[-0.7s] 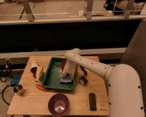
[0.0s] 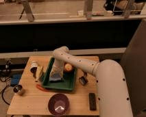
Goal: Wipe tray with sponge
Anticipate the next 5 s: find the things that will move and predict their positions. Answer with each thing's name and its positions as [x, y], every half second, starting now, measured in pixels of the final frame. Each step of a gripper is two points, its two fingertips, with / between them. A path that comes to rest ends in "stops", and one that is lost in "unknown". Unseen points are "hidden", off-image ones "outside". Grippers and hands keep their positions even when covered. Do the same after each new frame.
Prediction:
blue sponge: [56, 79] [55, 82] [58, 84] [64, 83] [63, 79] [57, 81] [55, 84] [63, 83] [66, 81] [62, 79] [56, 82]
robot's right gripper: [56, 77]/[55, 77] [55, 81]/[54, 81] [58, 86]/[57, 86] [66, 83]/[65, 82] [64, 78]/[63, 78] [57, 79]/[56, 78] [54, 84]/[53, 84] [64, 84]/[63, 84] [69, 80]/[68, 80] [62, 77]/[61, 77] [57, 80]/[56, 80]

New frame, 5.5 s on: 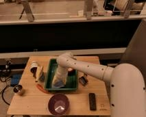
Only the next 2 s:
blue sponge: [58, 85] [66, 83] [64, 78] [56, 81] [58, 84]
robot's right gripper: [59, 85]/[58, 85] [67, 82]/[66, 82] [64, 78]/[63, 77] [56, 80]/[55, 80] [59, 83]/[58, 83]

